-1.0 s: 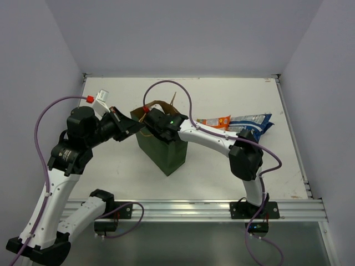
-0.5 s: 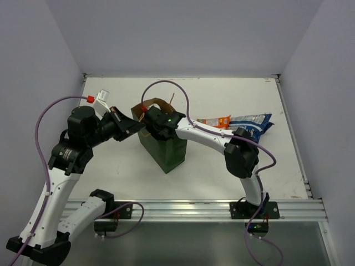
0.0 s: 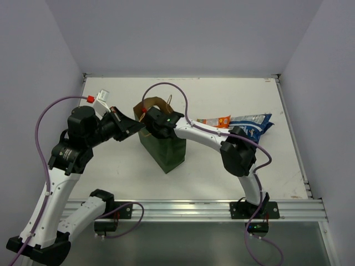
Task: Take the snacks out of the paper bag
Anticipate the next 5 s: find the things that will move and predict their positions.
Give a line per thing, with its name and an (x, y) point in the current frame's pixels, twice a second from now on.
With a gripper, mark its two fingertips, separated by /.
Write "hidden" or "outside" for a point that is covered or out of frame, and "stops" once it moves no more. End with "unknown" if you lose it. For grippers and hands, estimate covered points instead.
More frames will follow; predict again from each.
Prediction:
yellow-green snack packet: hidden hidden hidden hidden hidden hidden hidden (165, 107) (213, 79) (218, 117) (212, 122)
robot's left gripper: (145, 125)/(145, 125) (145, 125)/(145, 125) (145, 125)/(145, 125) (144, 126)/(144, 126) (145, 127)/(145, 127) (144, 128)/(144, 128) (143, 132)/(143, 132) (143, 133)/(143, 133) (142, 132)/(142, 132) (134, 133)/(142, 126) (123, 142)/(134, 132)
robot's right gripper: (159, 143)/(170, 136) (161, 142)/(169, 138) (164, 141)/(166, 140) (165, 141)/(165, 141) (165, 144)/(165, 144) (164, 140)/(164, 140) (162, 126)/(162, 126) (171, 108)/(171, 108) (222, 81)/(222, 81) (226, 118)/(226, 118) (209, 121)/(223, 122)

